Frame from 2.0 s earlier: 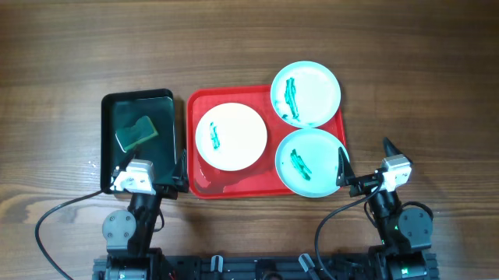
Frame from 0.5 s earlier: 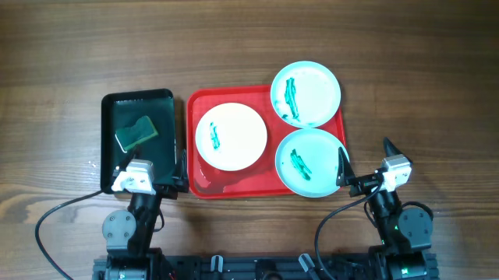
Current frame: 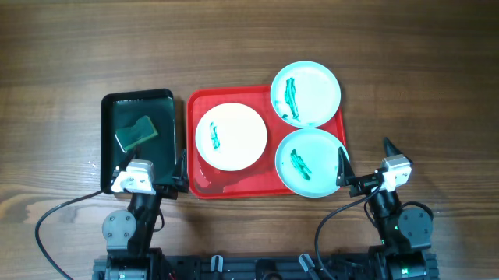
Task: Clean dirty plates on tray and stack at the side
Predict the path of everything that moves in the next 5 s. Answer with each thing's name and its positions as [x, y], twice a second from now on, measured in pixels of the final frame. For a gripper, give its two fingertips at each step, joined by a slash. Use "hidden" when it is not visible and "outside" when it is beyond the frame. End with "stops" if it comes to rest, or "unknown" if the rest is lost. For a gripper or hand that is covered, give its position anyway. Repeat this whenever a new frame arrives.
green sponge: [136, 134] [136, 134] [136, 134] [136, 134] [136, 134] [136, 134] [133, 136] [131, 138] [138, 135] [132, 126] [127, 121]
robot's left gripper: [140, 145]/[181, 150] [140, 145]/[181, 150] [139, 145]/[180, 150] [122, 147]/[164, 144] [113, 118]/[159, 109] [130, 106]/[167, 98] [128, 118]/[154, 125] [129, 124]/[146, 129] [148, 132]/[148, 132] [118, 104]/[125, 97] [108, 105]/[131, 104]
robot's right gripper: [341, 148]/[383, 139] [341, 148]/[383, 139] [341, 148]/[382, 139] [337, 148]/[378, 134] [330, 112]/[369, 104] [294, 103]/[323, 99] [286, 113]/[320, 111] [286, 113]/[320, 112] [286, 113]/[320, 112] [284, 106]/[318, 106] [285, 111]/[319, 110]

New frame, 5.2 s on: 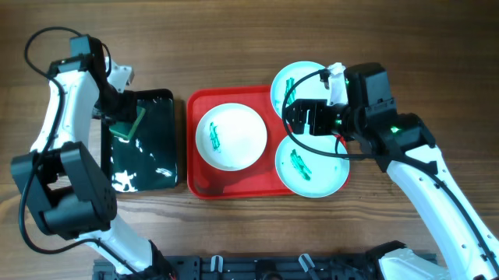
green sponge: [127, 122] [126, 124] [142, 136] [152, 141] [154, 133] [174, 133] [204, 135] [228, 144] [228, 134] [231, 138] [227, 146]
robot's left gripper: [115, 115]/[134, 118] [120, 119]/[135, 124] [138, 134]/[138, 134] [153, 131]/[153, 131] [149, 127]/[149, 127] [166, 116]/[166, 116] [208, 128]/[208, 128] [234, 141]/[234, 141] [220, 136]/[220, 136] [223, 124]/[223, 124] [234, 145]/[234, 145]
robot's right gripper: [285, 112]/[320, 111] [286, 116]/[321, 115] [287, 114]/[316, 113] [268, 119]/[283, 119] [257, 124]/[270, 123] [265, 130]/[265, 130] stops

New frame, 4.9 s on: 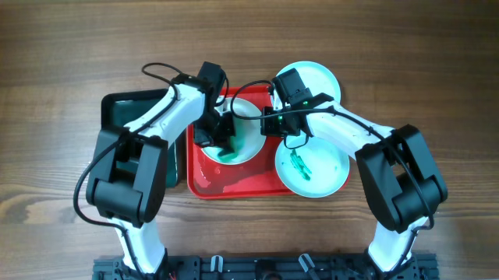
green sponge: [226, 147] [228, 143] [228, 129] [232, 127] [234, 135] [215, 119] [196, 104] [184, 95] stops
white plate: [231, 131] [225, 127] [229, 125] [227, 132] [228, 135] [235, 131] [243, 128] [250, 121] [253, 110] [257, 99] [251, 118]
robot's left gripper: [229, 146]/[229, 146] [227, 137]/[227, 137] [249, 125]/[249, 125] [210, 136]/[210, 136] [233, 123]/[233, 123] [217, 103]/[217, 103] [182, 87]/[182, 87] [183, 85]/[183, 84] stops
robot's right gripper: [263, 127]/[263, 127] [258, 127]/[258, 127] [262, 127]/[263, 127] [258, 130]/[258, 130] [259, 130]/[259, 130] [261, 131]/[261, 131] [258, 132]/[258, 132] [303, 108]/[304, 108] [292, 102]/[292, 102] [286, 99]/[286, 99] [274, 118]/[275, 117]

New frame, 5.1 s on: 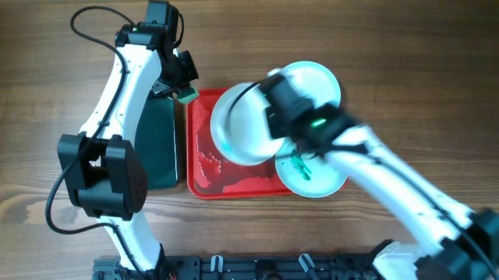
green sponge: [186, 94] [187, 94] [189, 95] [189, 95] [189, 95] [189, 95] [189, 95] [189, 95] [200, 107] [213, 134] [214, 137]
white plate: [249, 124] [355, 96] [388, 127] stops
pale green plate: [312, 163] [312, 163] [312, 163] [312, 163] [312, 163] [287, 162] [269, 156] [256, 150] [233, 141] [227, 141] [226, 140]
robot's left gripper: [185, 85]/[185, 85] [187, 87]/[187, 87] [187, 86]/[187, 86] [187, 86]/[187, 86] [187, 86]/[187, 86] [187, 86]/[187, 86] [187, 86]/[187, 86] [187, 85]/[187, 85] [192, 87]/[192, 87] [218, 130]/[218, 130] [242, 150]/[242, 150]
robot's right gripper: [286, 110]/[286, 110] [428, 108]/[428, 108] [416, 136]/[424, 146] [357, 147]/[370, 154] [340, 152]/[349, 154] [321, 160]/[324, 160] [281, 146]/[295, 146] [301, 151]/[305, 150] [261, 140]/[261, 140] stops

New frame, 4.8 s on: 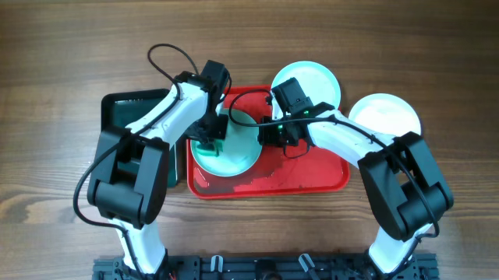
green sponge: [209, 145] [222, 124] [226, 148] [214, 140] [245, 139] [246, 151] [220, 122] [208, 99] [204, 98] stops
pale green plate: [226, 142] [226, 138] [227, 143] [226, 143] [227, 140] [225, 145] [223, 142] [224, 144] [281, 137] [308, 129] [304, 122]
robot's left gripper: [208, 140]/[208, 140] [216, 120]/[216, 120] [240, 137]/[240, 137] [213, 146]/[213, 146] [244, 134]/[244, 134] [238, 157]/[238, 157] [204, 133]/[204, 133] [209, 97]/[209, 97] [203, 100]/[203, 100] stops
robot's right gripper: [259, 138]/[260, 138] [260, 137]/[260, 137] [260, 138]/[260, 138] [259, 138]/[259, 138] [260, 137]/[260, 137] [258, 139]/[258, 139] [258, 139]/[258, 139] [254, 139]/[260, 139] [327, 135]/[328, 135] [339, 119]/[339, 118] [315, 109]/[315, 109]

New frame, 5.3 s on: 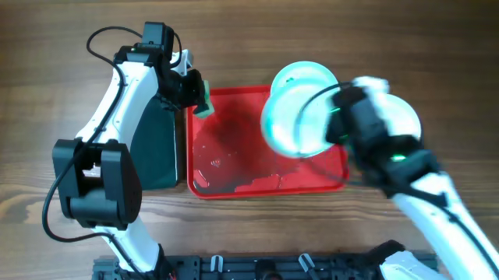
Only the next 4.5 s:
green sponge: [203, 100] [201, 100] [201, 100] [201, 100] [201, 100] [200, 99] [204, 103] [227, 128] [229, 126] [235, 119]
pale green plate: [301, 118] [370, 125] [385, 127] stops
pale blue plate: [306, 94] [306, 94] [306, 94] [286, 123] [268, 147] [260, 134] [252, 119] [241, 128] [239, 123] [239, 122]
robot's left gripper: [202, 101]/[202, 101] [200, 100]/[200, 100] [200, 100]/[200, 100] [200, 100]/[200, 100] [200, 100]/[200, 100] [200, 100]/[200, 100] [205, 97]/[205, 97] [220, 122]/[220, 122] [222, 130]/[222, 130] [254, 131]/[254, 131]
robot's right gripper: [342, 117]/[342, 117] [425, 140]/[425, 140] [350, 105]/[364, 111] [321, 124]/[321, 125] [292, 123]/[307, 118] [287, 129]/[287, 129] [281, 125]/[281, 125] [273, 129]/[273, 129] stops

